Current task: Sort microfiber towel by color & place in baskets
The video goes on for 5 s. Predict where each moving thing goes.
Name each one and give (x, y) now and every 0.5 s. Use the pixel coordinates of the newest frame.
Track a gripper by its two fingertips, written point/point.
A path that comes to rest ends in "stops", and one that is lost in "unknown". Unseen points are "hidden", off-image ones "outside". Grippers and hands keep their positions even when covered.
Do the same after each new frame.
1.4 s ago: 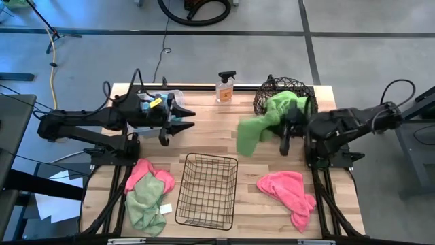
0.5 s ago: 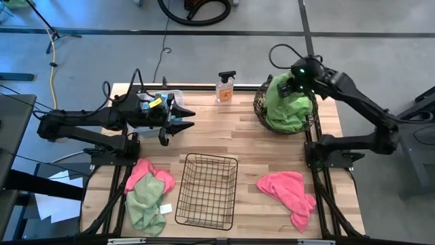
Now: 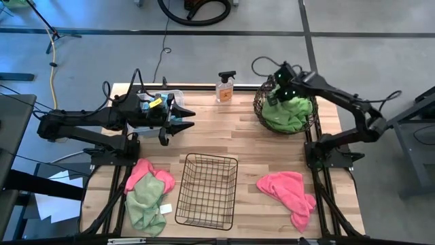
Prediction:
robot's left gripper: (196, 115)/(195, 123) (196, 115)/(195, 123) (196, 115)/(195, 123) (196, 115)/(195, 123) (196, 115)/(195, 123) (195, 111)/(195, 119) (196, 115)/(195, 123) (182, 159)/(180, 167) (148, 192)/(151, 200) (138, 202)/(141, 210) (142, 203)/(145, 209)
robot's right gripper: (278, 96)/(278, 96) (277, 112)/(278, 112) (276, 103)/(285, 100) (273, 88)/(282, 84) (238, 117)/(242, 110) (230, 130)/(231, 117) (230, 127)/(231, 115) (230, 127)/(231, 115) (231, 129)/(232, 117) (232, 132)/(234, 120) (233, 133)/(234, 121)

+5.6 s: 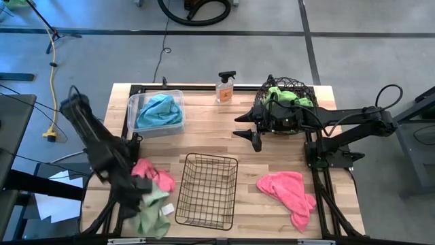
pale green towel: (150, 211) (160, 162) (174, 118) (195, 95) (206, 91) (209, 93) (218, 98) (232, 106) (246, 114) (263, 115) (279, 107)
robot's left gripper: (139, 211)/(139, 211) (148, 158)/(148, 158) (162, 102)/(162, 102) (187, 78)/(187, 78) (207, 75)/(207, 75) (211, 80)/(211, 80) (213, 83)/(213, 83) (209, 88)/(211, 91) (179, 89)/(185, 96) (177, 103)/(182, 109) (187, 109)/(190, 118)
robot's right gripper: (233, 133)/(234, 121) (232, 133)/(233, 122) (227, 131)/(227, 119) (210, 123)/(215, 110) (207, 109)/(218, 99) (205, 103)/(216, 94) (204, 103)/(206, 101) (215, 100)/(215, 100) (250, 105)/(250, 105) (276, 107)/(276, 107) (282, 91)/(282, 91)

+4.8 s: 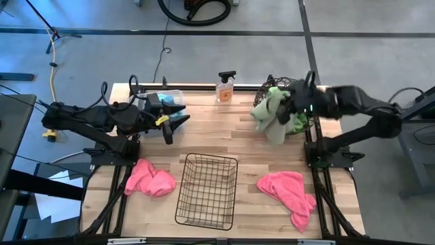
pale green towel: (273, 116) (289, 94) (284, 106) stops
robot's left gripper: (185, 106)/(189, 115) (188, 113)/(191, 122) (190, 112)/(191, 121) (190, 111)/(191, 120) (190, 112)/(191, 121) (190, 112)/(191, 122) (190, 113)/(191, 122) (190, 111)/(191, 121) (190, 112)/(191, 122) (154, 159)/(157, 167) (142, 170)/(146, 176)
robot's right gripper: (278, 100)/(278, 100) (299, 81)/(299, 81) (290, 103)/(290, 103) (285, 113)/(285, 113) (286, 106)/(293, 104) (282, 95)/(288, 92) (265, 109)/(264, 104) (250, 122)/(250, 112) (239, 126)/(240, 116) stops

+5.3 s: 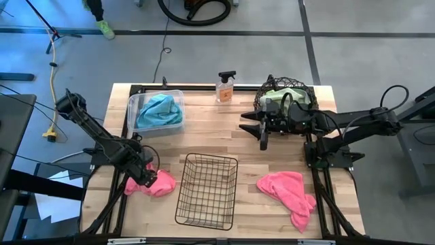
pink towel: (150, 180) (149, 179) (148, 178) (148, 176) (179, 160) (210, 145) (220, 148) (216, 165) (211, 182) (211, 195) (210, 199)
robot's left gripper: (140, 173)/(146, 178) (144, 175)/(150, 180) (149, 180)/(150, 180) (143, 172)/(143, 172) (162, 144)/(162, 144) (205, 139)/(205, 139) (207, 140)/(207, 140) (201, 173)/(201, 173) (203, 180)/(203, 180) (207, 188)/(207, 188) (206, 192)/(206, 192)
robot's right gripper: (239, 126)/(241, 116) (239, 126)/(241, 117) (239, 128)/(241, 118) (239, 128)/(241, 119) (239, 122)/(242, 113) (243, 125)/(242, 114) (247, 134)/(244, 122) (247, 134)/(245, 122) (246, 134)/(244, 121) (245, 135)/(244, 122) (244, 137)/(242, 125)

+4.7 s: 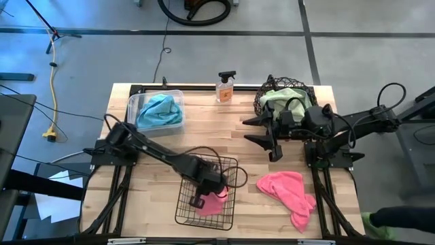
robot's left gripper: (208, 190)/(208, 190) (205, 193)/(205, 194) (205, 190)/(205, 195) (204, 188)/(204, 198) (204, 175)/(203, 187) (208, 141)/(208, 155) (203, 127)/(203, 141) (198, 117)/(200, 130) (198, 114)/(201, 127) stops
robot's right gripper: (245, 136)/(243, 123) (244, 137)/(242, 125) (244, 137)/(242, 125) (243, 138)/(242, 125) (244, 138)/(242, 126) (244, 137)/(243, 124) (244, 136)/(243, 124) (244, 136)/(243, 125) (252, 149)/(253, 140) (285, 184)/(290, 178) (292, 191)/(300, 187)

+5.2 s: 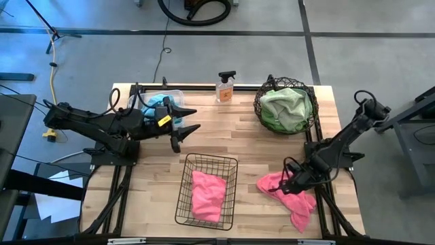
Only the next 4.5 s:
pink towel: (290, 195) (290, 195) (290, 195) (289, 195) (280, 188) (273, 172) (247, 156) (225, 140) (228, 132) (229, 127)
robot's left gripper: (197, 111)/(200, 125) (197, 111)/(200, 125) (197, 111)/(200, 125) (197, 112)/(200, 125) (188, 104)/(190, 116) (184, 103)/(185, 115) (186, 110)/(185, 124) (186, 113)/(186, 128) (190, 116)/(189, 131) (190, 116)/(190, 132)
robot's right gripper: (291, 193)/(300, 191) (290, 196)/(299, 194) (290, 196)/(298, 193) (291, 194)/(292, 194) (286, 189)/(286, 189) (278, 173)/(278, 173) (252, 161)/(252, 161) (239, 142)/(239, 142) (241, 131)/(241, 131) (244, 129)/(244, 129)

